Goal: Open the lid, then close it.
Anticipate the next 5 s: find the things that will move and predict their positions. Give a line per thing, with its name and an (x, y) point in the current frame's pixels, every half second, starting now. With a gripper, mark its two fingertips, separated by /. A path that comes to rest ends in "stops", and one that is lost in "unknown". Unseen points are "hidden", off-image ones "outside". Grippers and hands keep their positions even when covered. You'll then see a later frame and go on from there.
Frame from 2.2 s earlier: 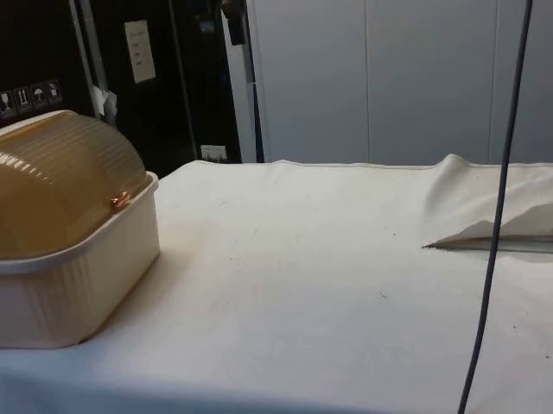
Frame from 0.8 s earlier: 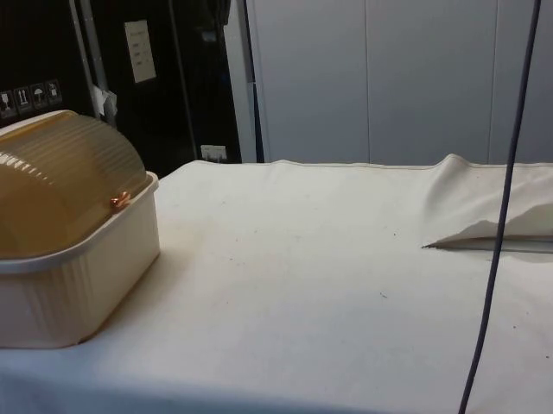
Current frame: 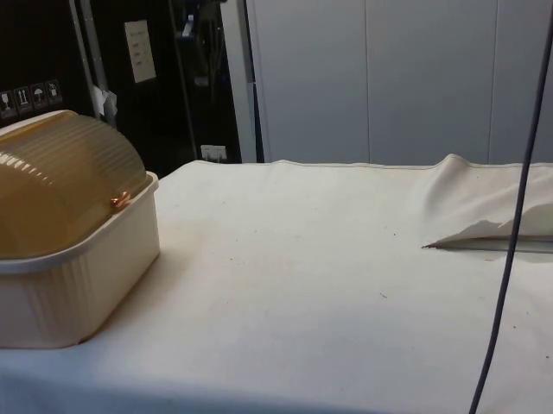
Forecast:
translucent amber lid: (62, 184) (62, 184) (62, 184) (62, 184) (62, 184) (62, 184) (62, 184) (59, 181) (52, 173) (48, 163) (48, 150)
cream plastic storage box: (67, 241) (67, 241) (67, 241) (67, 241) (67, 241) (67, 241) (67, 241) (64, 239) (58, 233) (58, 233) (63, 238)
black robot gripper: (202, 95)/(206, 91) (191, 130)/(196, 126) (175, 151)/(181, 147) (162, 167)/(167, 163) (150, 179)/(156, 174) (141, 194)/(147, 188) (130, 207)/(136, 202) (119, 207)/(125, 202) (105, 195)/(112, 190) (87, 175)/(94, 171) (68, 153)/(75, 149)

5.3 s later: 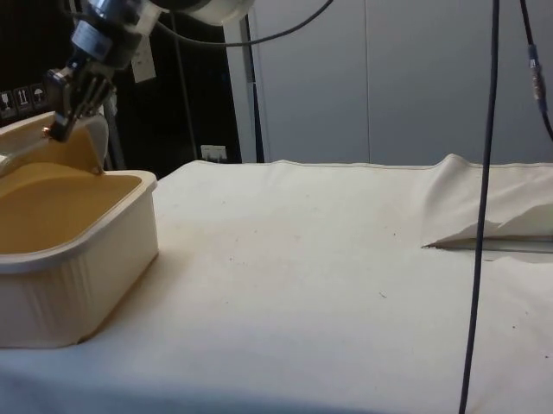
black robot gripper: (56, 140)/(63, 136) (32, 125)/(39, 122) (17, 105)/(24, 103) (12, 99)/(19, 97) (10, 86)/(17, 85) (13, 87)/(20, 85) (16, 91)/(23, 90) (12, 98)/(19, 96) (12, 106)/(19, 104) (10, 112)/(17, 111) (17, 122)/(24, 120)

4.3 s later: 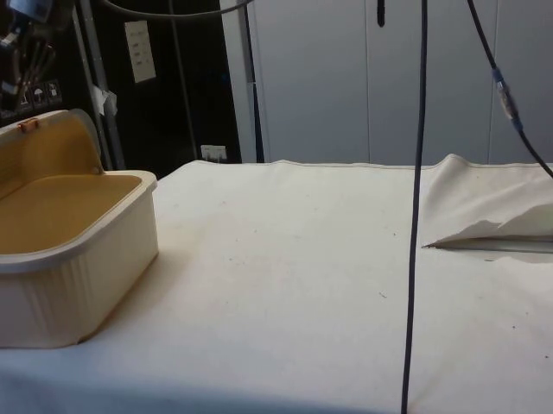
translucent amber lid: (45, 134) (46, 135) (48, 137) (50, 144) (54, 157) (58, 173) (61, 186) stops
black robot gripper: (7, 109)/(14, 107) (14, 118)/(21, 116) (22, 127)/(29, 125) (33, 141)/(40, 138) (49, 158)/(56, 154) (79, 177)/(85, 172) (108, 192)/(113, 187) (140, 194)/(144, 189) (172, 197)/(176, 191) (198, 196)/(202, 191) (204, 184)/(207, 179)

